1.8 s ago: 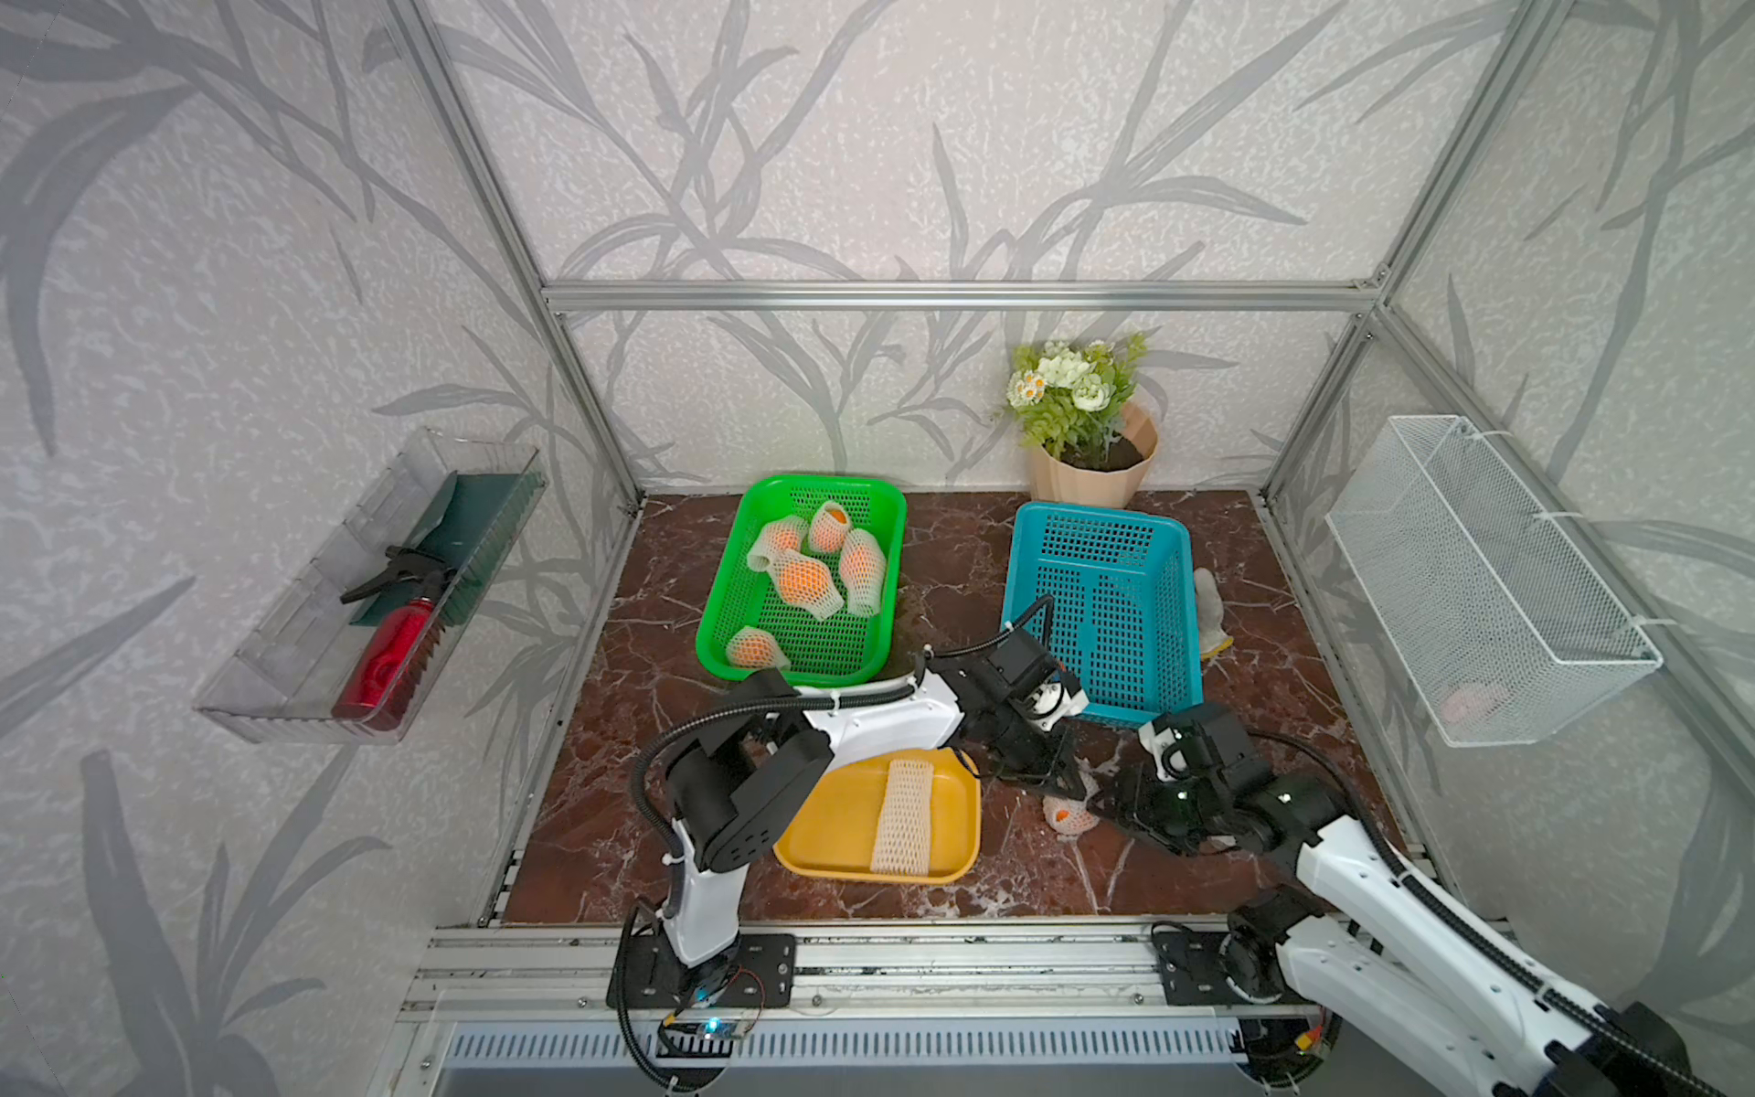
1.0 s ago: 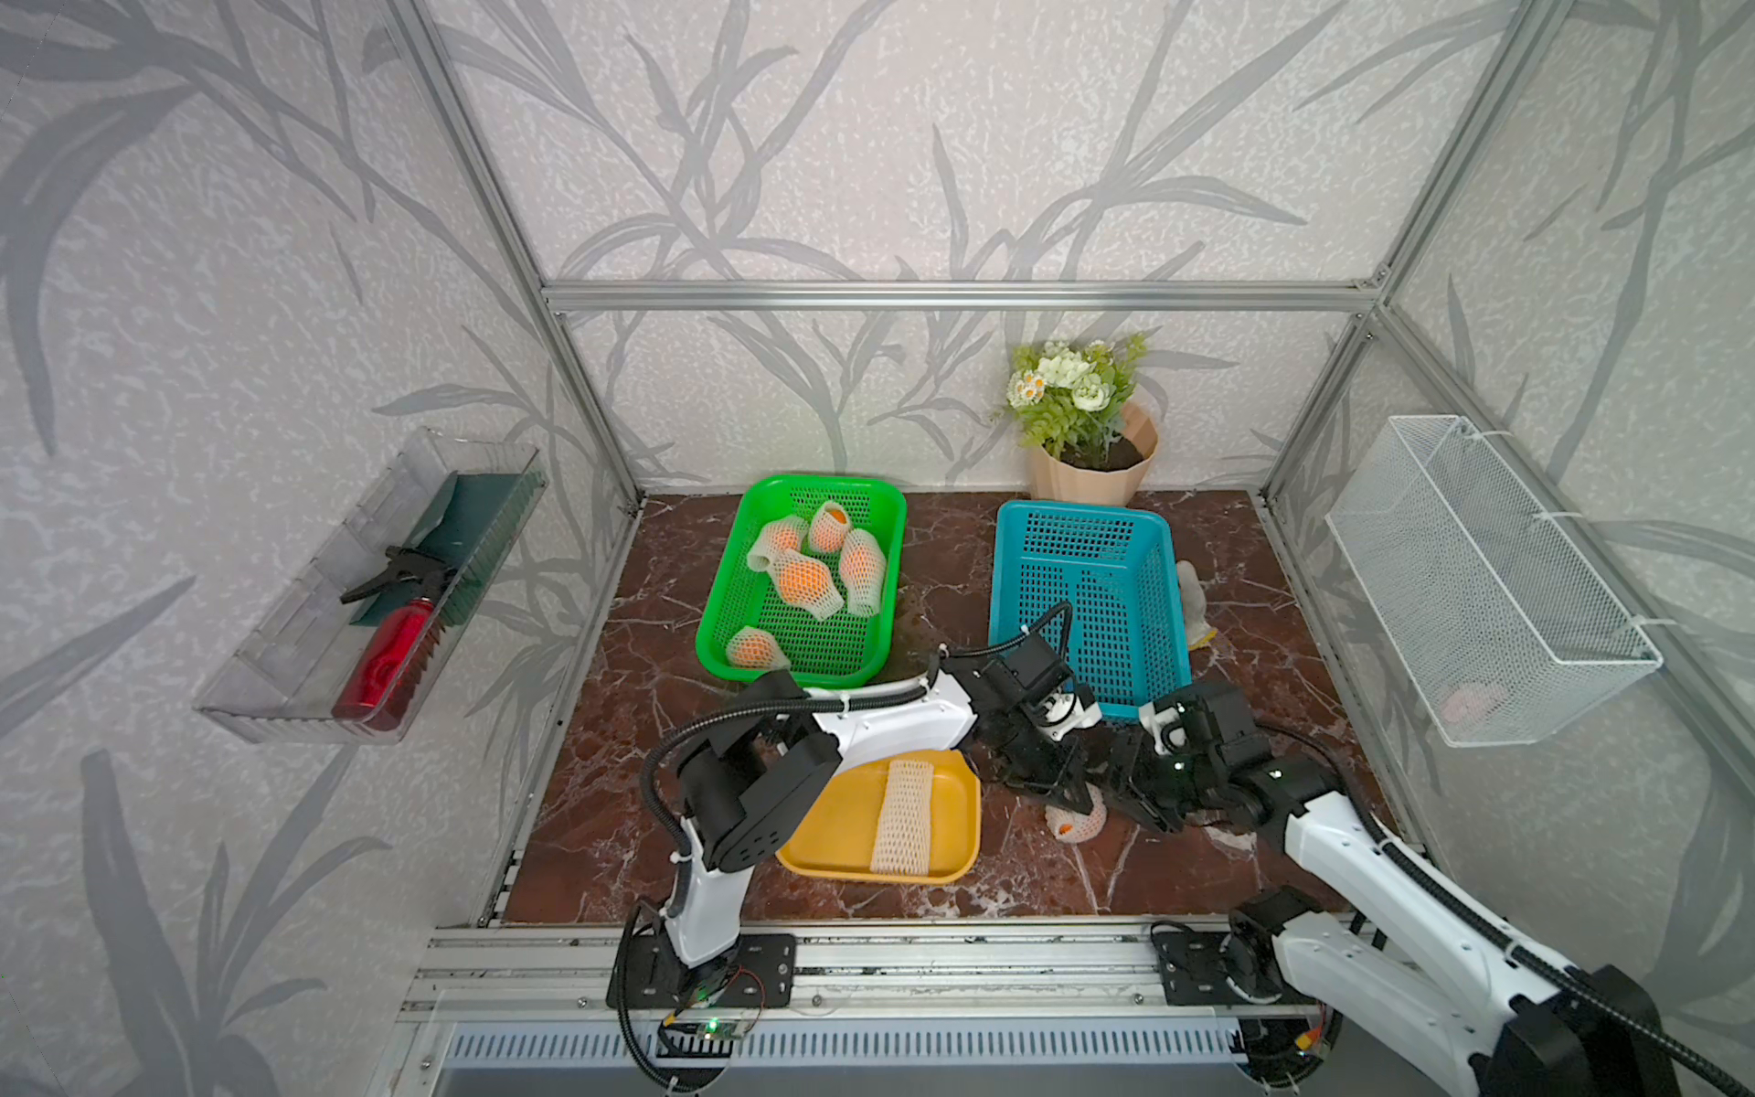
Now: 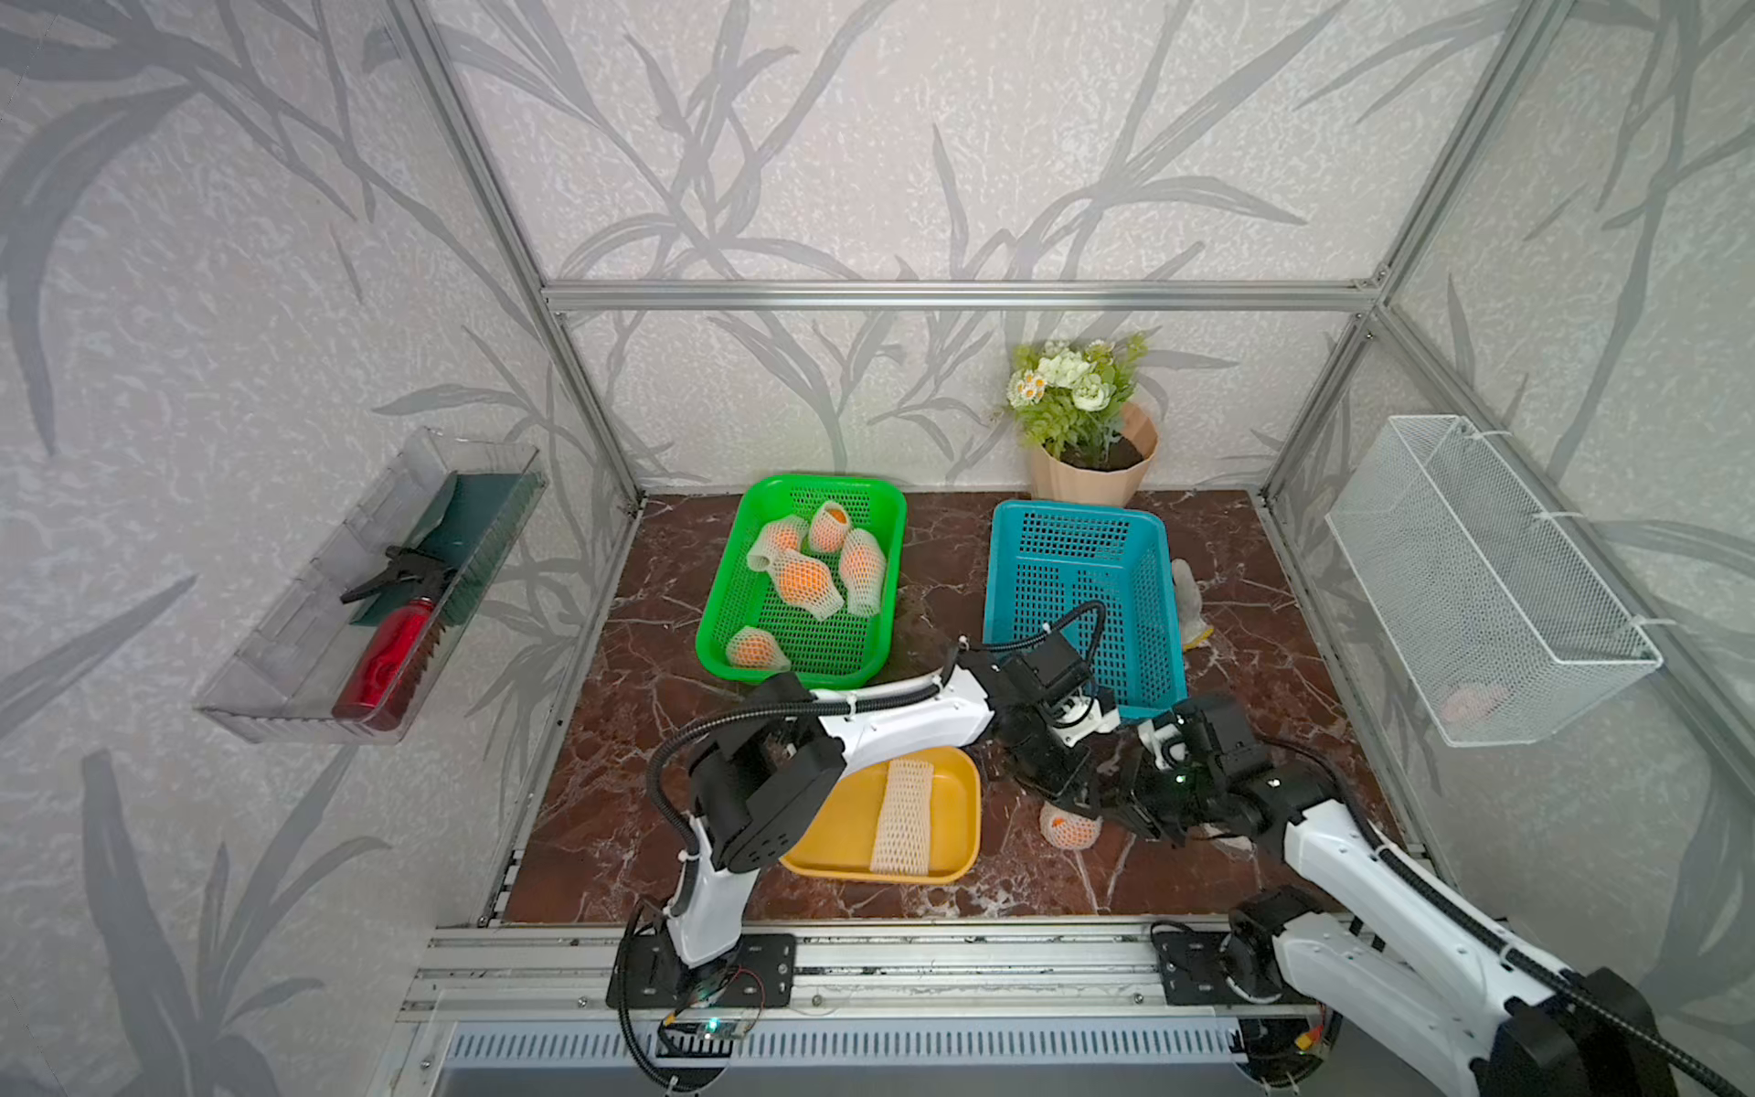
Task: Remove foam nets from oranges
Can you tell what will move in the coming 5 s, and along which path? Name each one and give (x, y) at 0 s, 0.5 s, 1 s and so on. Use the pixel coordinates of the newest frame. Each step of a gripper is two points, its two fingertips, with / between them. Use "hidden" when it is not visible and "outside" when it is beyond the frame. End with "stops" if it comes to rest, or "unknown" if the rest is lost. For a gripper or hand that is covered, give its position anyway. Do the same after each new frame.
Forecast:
left gripper: (1083, 817)/(1097, 809) (1072, 815)/(1083, 806) (1052, 835)/(1069, 825) (1044, 830)/(1065, 817) (1046, 821)/(1068, 807) (1056, 816)/(1078, 805) (1065, 816)/(1088, 807) (1058, 824)/(1085, 810) (1055, 825)/(1082, 812) (1054, 814)/(1075, 803) (1058, 809)/(1078, 801)

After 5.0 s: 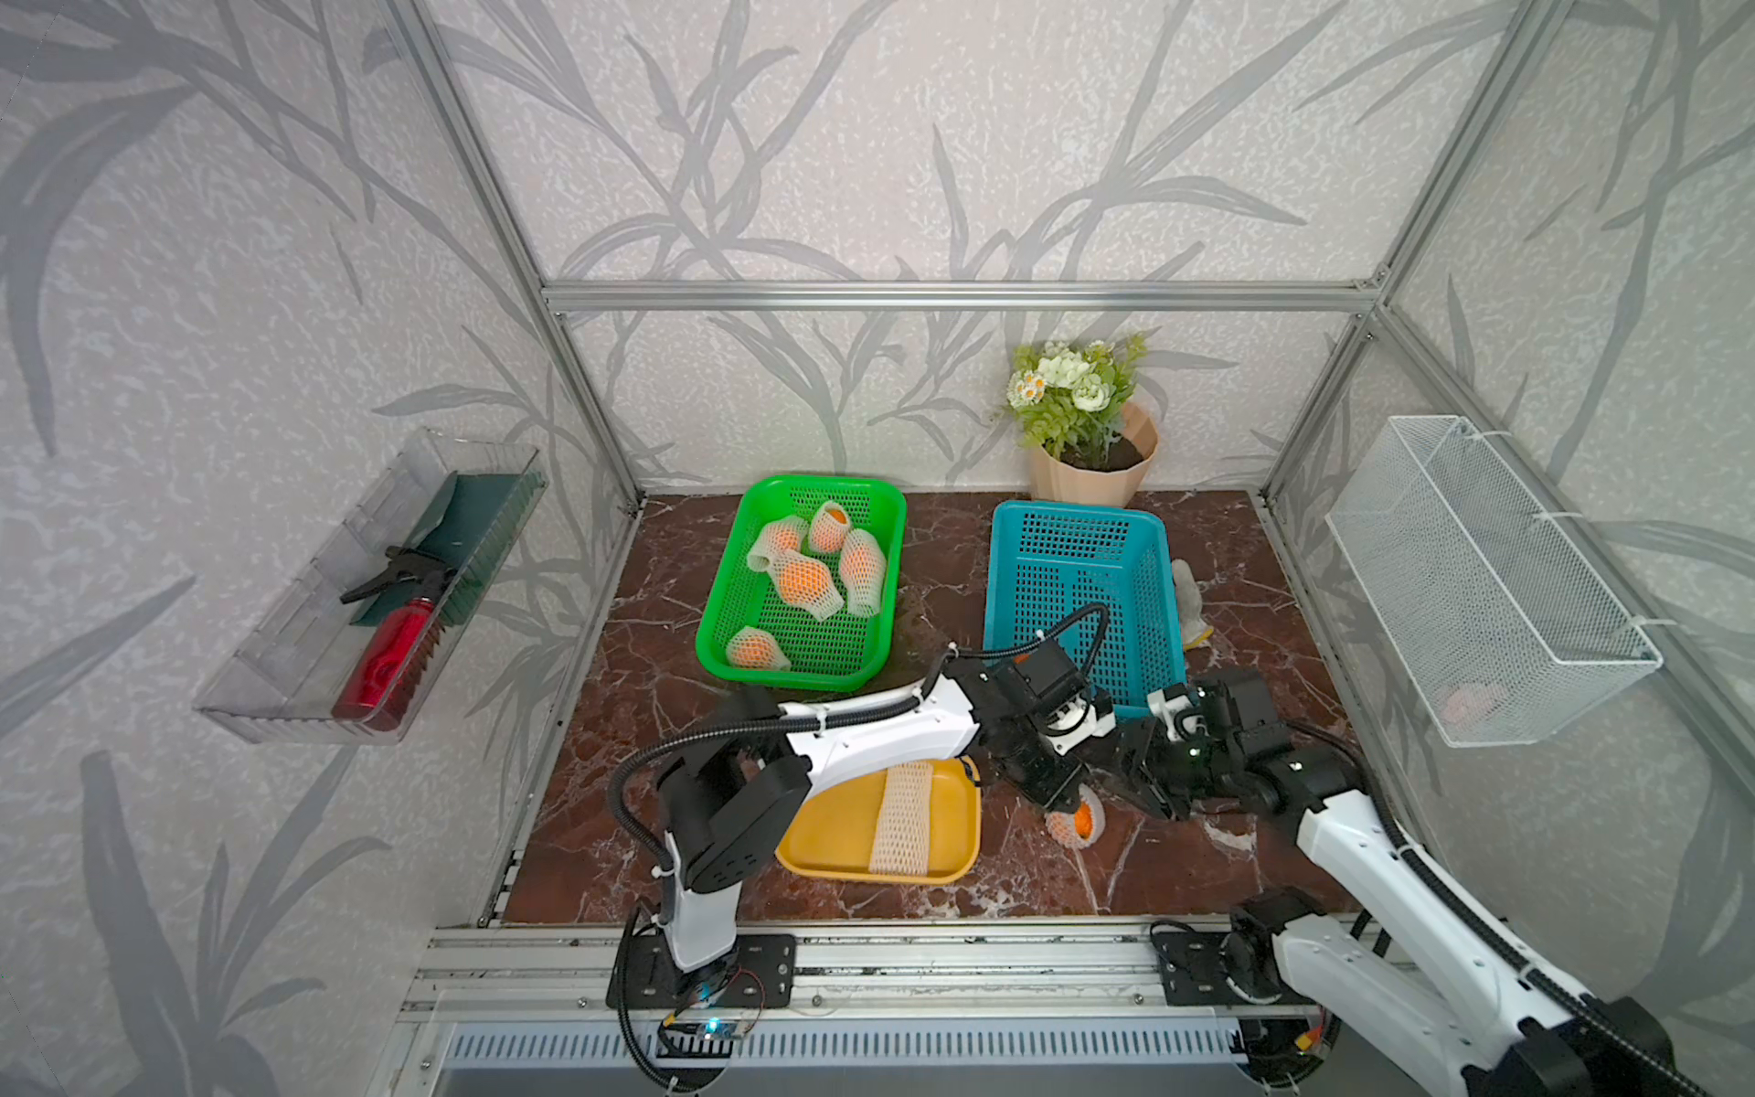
orange: (1075, 817) (1080, 808) (1067, 815) (1051, 810) (1032, 804) (1019, 790) (1017, 779) (1015, 773) (1017, 765) (1033, 767) (1047, 769)
white foam net: (1075, 815) (1084, 805) (1075, 815) (1052, 810) (1033, 802) (1019, 790) (1017, 779) (1015, 773) (1017, 765) (1033, 765) (1047, 765)
left gripper: (1058, 809)/(1078, 801) (1073, 796)/(1087, 790) (1080, 801)/(1094, 793) (1071, 796)/(1085, 788) (1049, 808)/(1071, 797) (1016, 810)/(1040, 793) (1006, 800)/(1028, 784) (1006, 784)/(1028, 768) (1017, 773)/(1037, 762) stops

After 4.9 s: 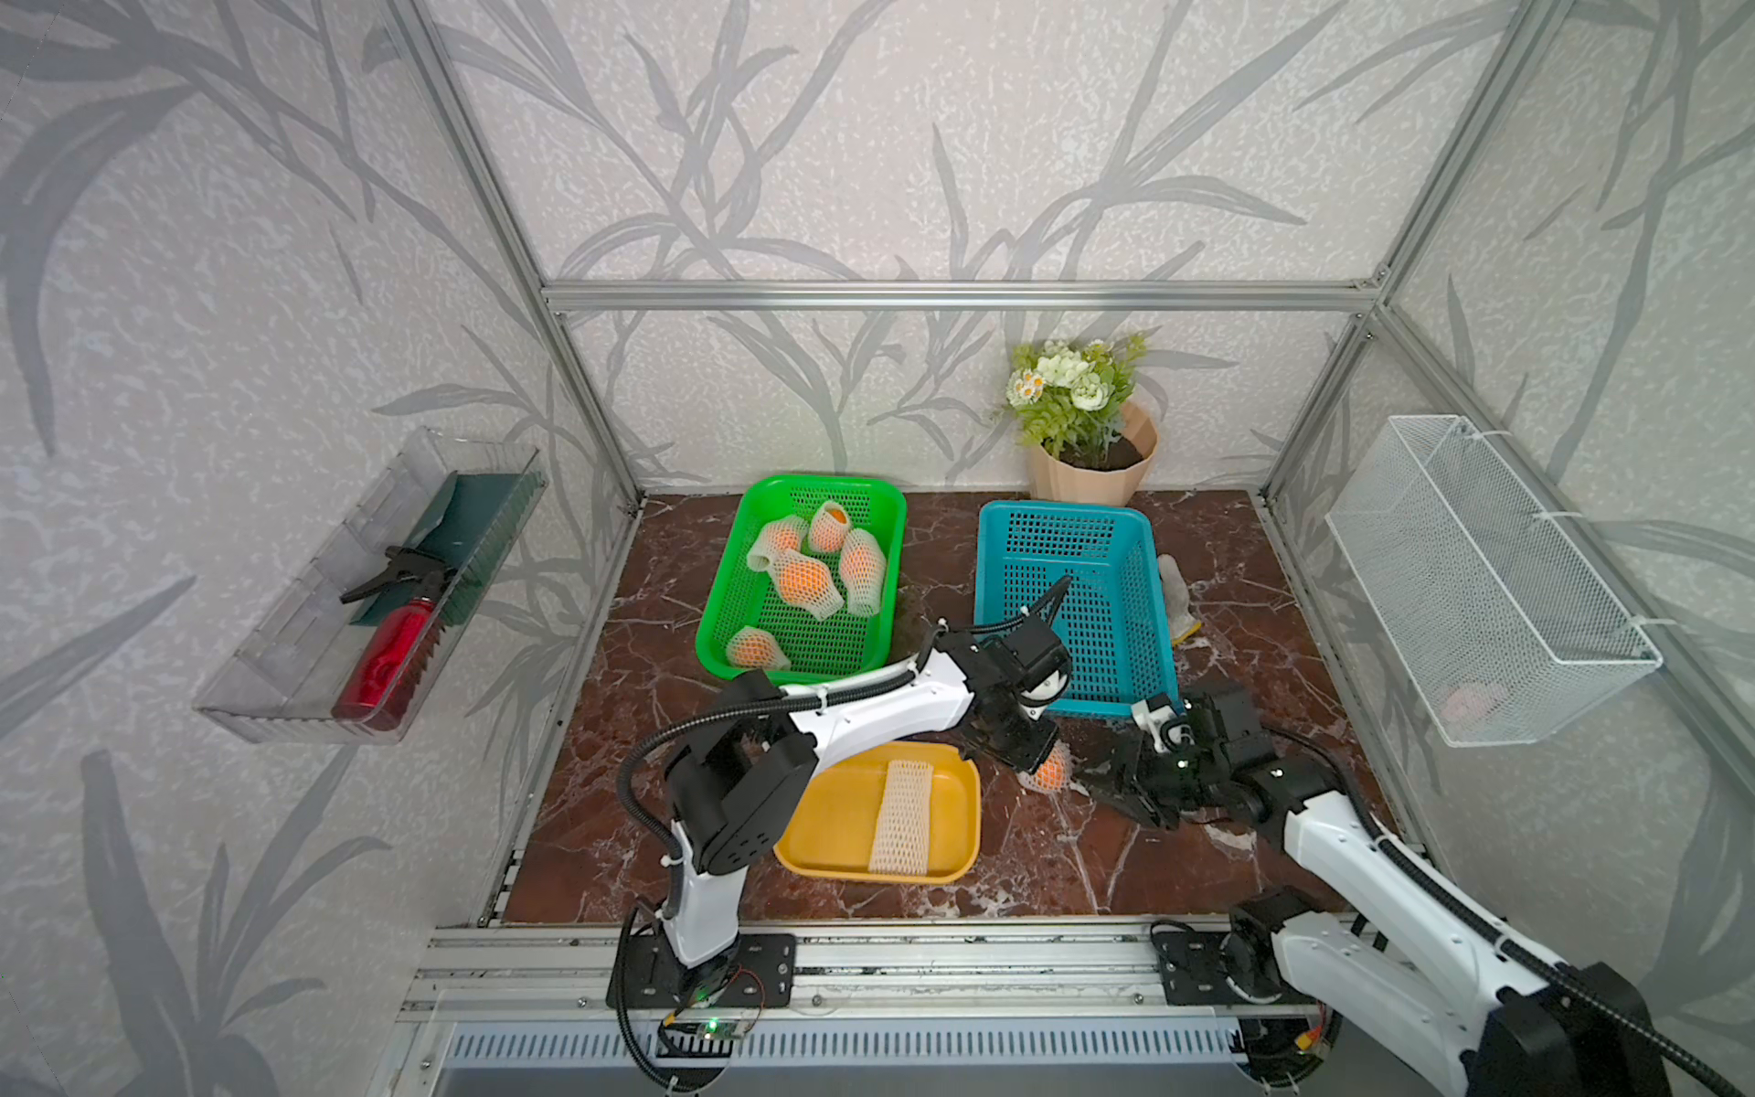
white foam net: (1045, 765) (1056, 765) (1066, 765) (1075, 762) (1009, 763) (904, 787) (884, 785) (864, 782) (851, 781) stops
left gripper: (1028, 771)/(1045, 757) (1038, 767)/(1054, 754) (1048, 763)/(1062, 751) (1056, 760)/(1069, 749) (995, 760)/(1009, 750) (904, 771)/(922, 764) (900, 762)/(928, 758) (896, 752)/(933, 751) (888, 749)/(923, 739) (877, 749)/(904, 723) (873, 739)/(891, 699)
right gripper: (1072, 760)/(1080, 779) (1077, 755)/(1084, 772) (1082, 750)/(1088, 765) (1086, 746)/(1091, 760) (1097, 730)/(1099, 758) (1084, 732)/(1083, 763) (1072, 730)/(1069, 764) (1060, 728)/(1056, 765) stops

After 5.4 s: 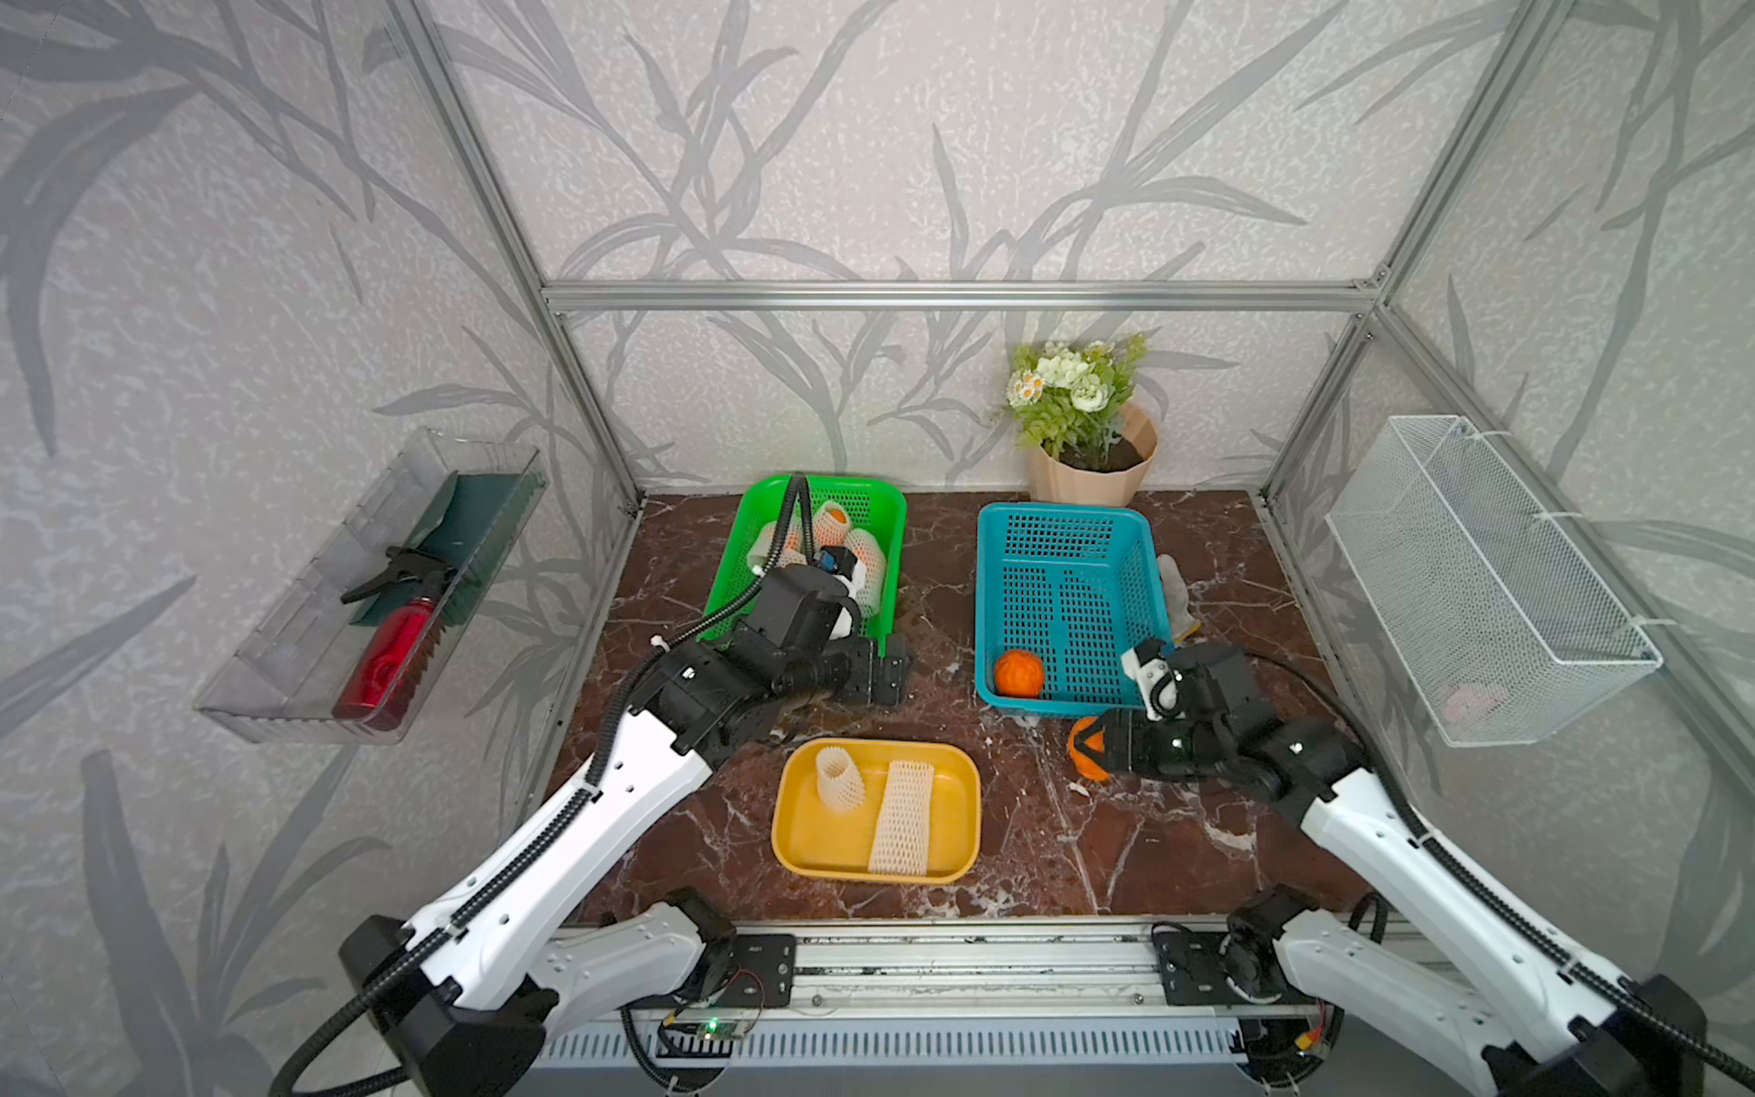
orange: (1091, 749) (1067, 636) (1067, 675) (1067, 681) (1075, 688) stops
orange in white foam net: hidden hidden hidden hidden (757, 650) (757, 650) (757, 650) (757, 650) (759, 648) (764, 643) (791, 620)
left gripper: (888, 702)/(902, 655) (880, 661)/(891, 606) (872, 675)/(880, 617) (866, 663)/(872, 607) (828, 640)/(855, 605) (780, 631)/(828, 611) (758, 642)/(819, 621) (752, 651)/(815, 630) (753, 653)/(803, 636) (758, 644)/(799, 632) (781, 624)/(820, 613)
right gripper: (1086, 721)/(1080, 754) (1061, 606)/(1053, 634) (1058, 642)/(1050, 669) (1058, 640)/(1050, 671) (1067, 631)/(1057, 664) (1077, 642)/(1065, 675) (1080, 658)/(1068, 691) stops

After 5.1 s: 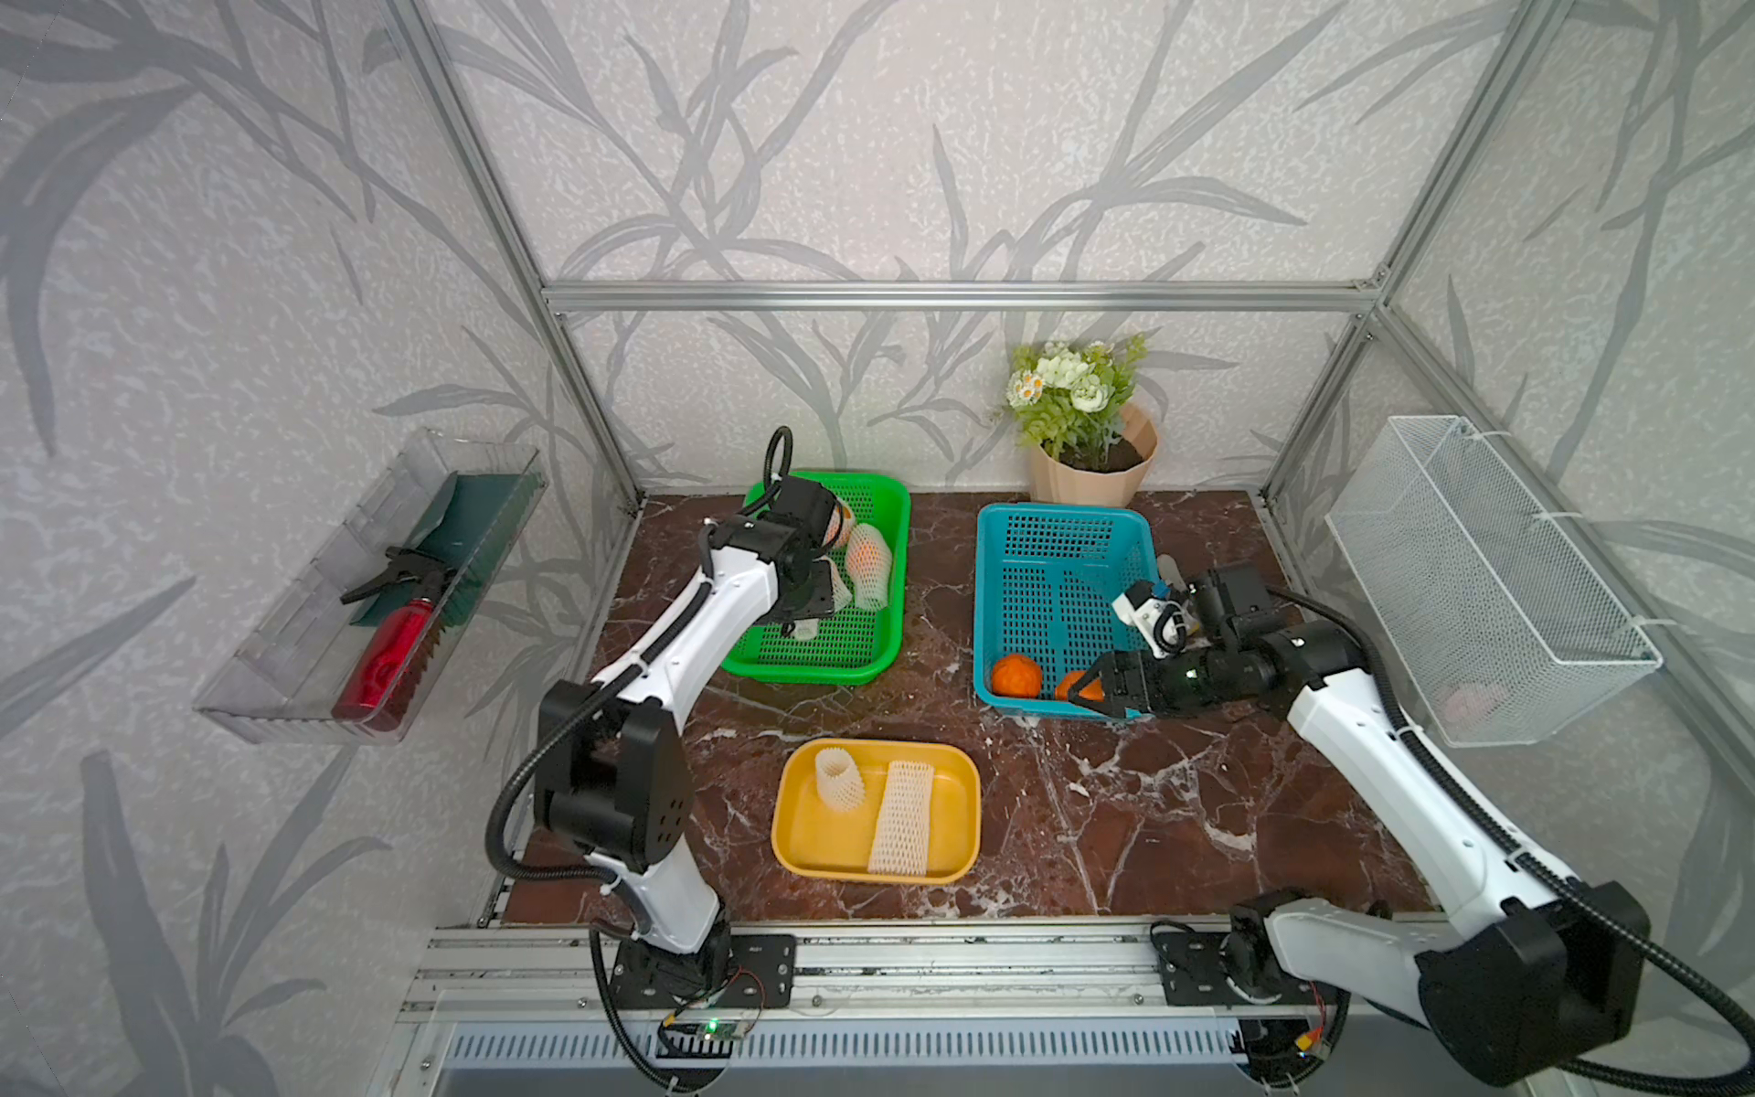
orange in white foam net: (798, 614) hidden (1045, 809) (1050, 821) (1053, 834) (1048, 830) (1043, 826) (1038, 816) (1044, 796) (1054, 787) (1059, 785)
left gripper: (787, 620)/(825, 609) (894, 666)/(930, 658) (990, 768)/(1026, 772) (1030, 814)/(1072, 825) (1026, 812)/(1100, 828) (1003, 816)/(1052, 801) (981, 819)/(1005, 773) (969, 832)/(988, 778) (977, 842)/(998, 794) (1009, 867)/(1036, 820) (1034, 867)/(1062, 820)
right gripper: (1080, 666)/(1067, 697) (1094, 672)/(1080, 699) (1116, 725)/(1106, 752) (1123, 761)/(1113, 788) (1127, 790)/(1119, 820) (1093, 797)/(1081, 830) (1060, 805)/(1044, 840) (1045, 797)/(1029, 828) (1061, 793)/(1048, 816) (1074, 793)/(1063, 812) (1080, 795)/(1072, 814)

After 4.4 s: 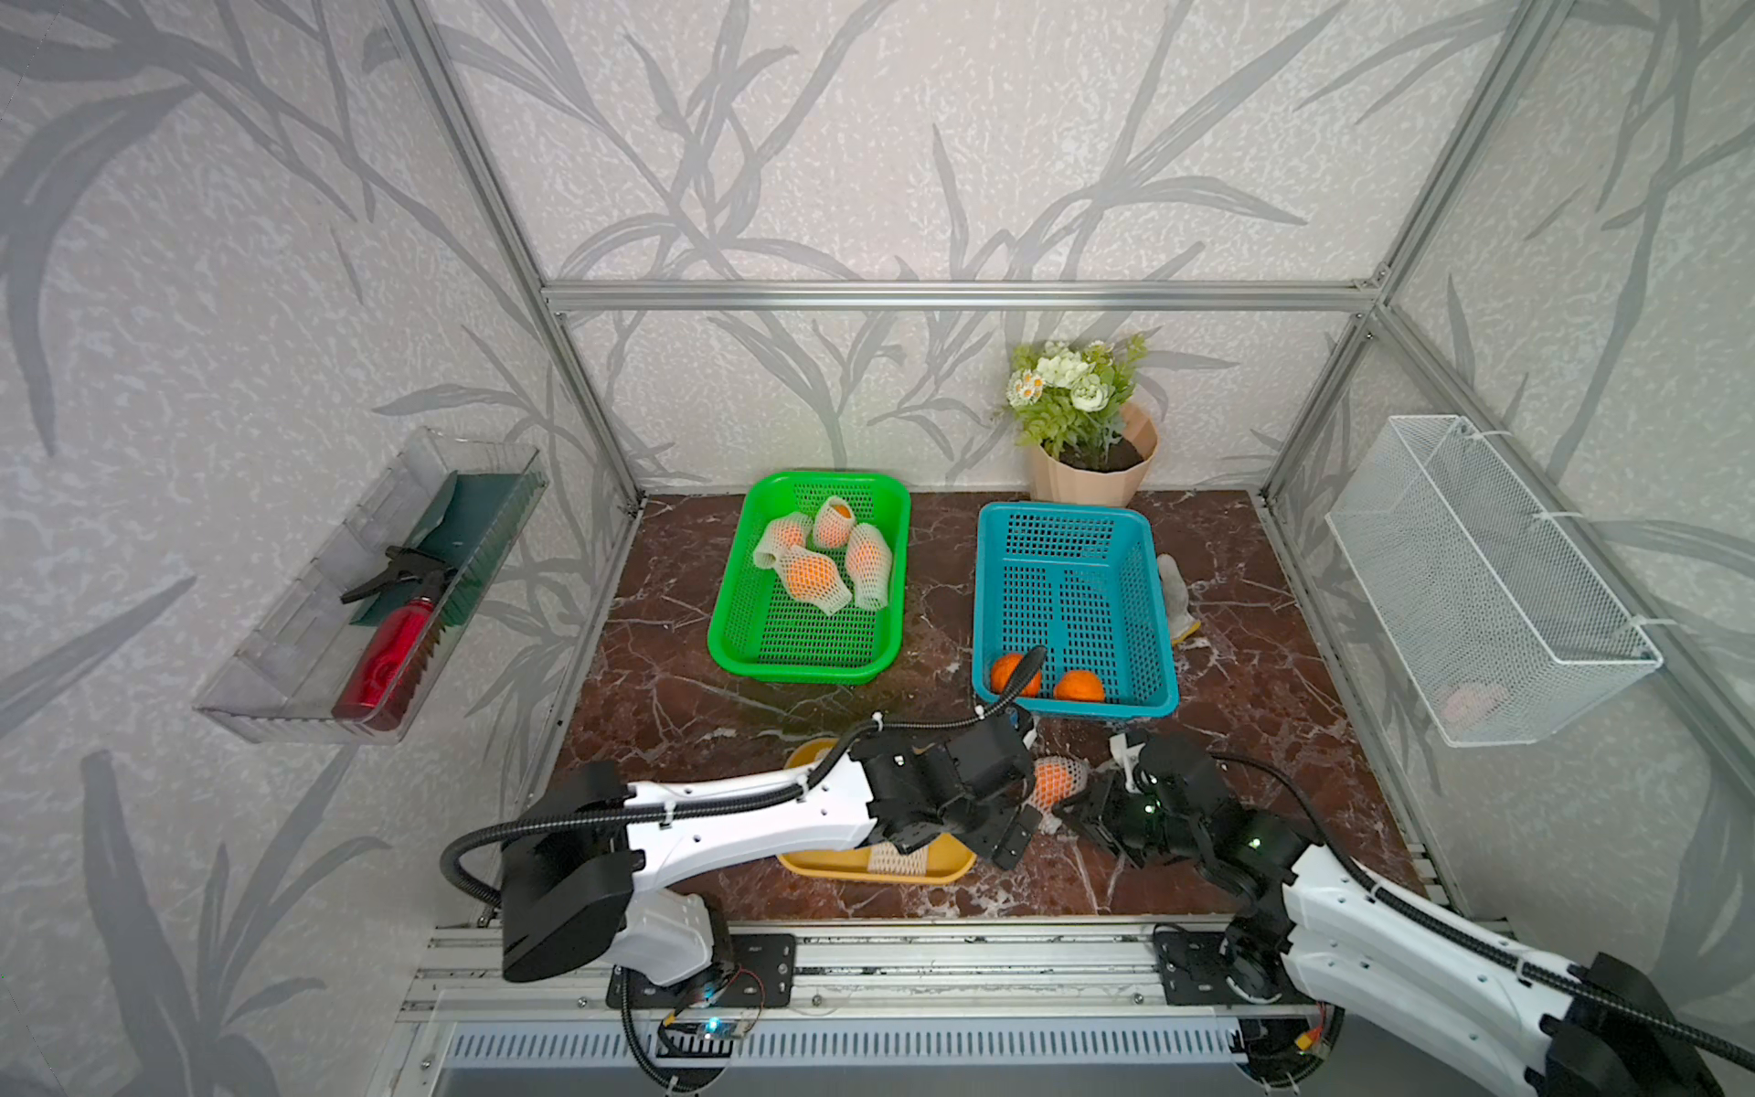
left gripper: (1004, 867)/(1031, 820) (1029, 867)/(1057, 820) (1046, 863)/(1073, 818) (1037, 846)/(1063, 810) (1044, 834)/(1067, 800) (1055, 824)/(1077, 789) (1067, 823)/(1088, 787) (1084, 833)/(1100, 795) (1100, 831)/(1113, 795) (998, 864)/(1037, 828) (1015, 864)/(1056, 834)

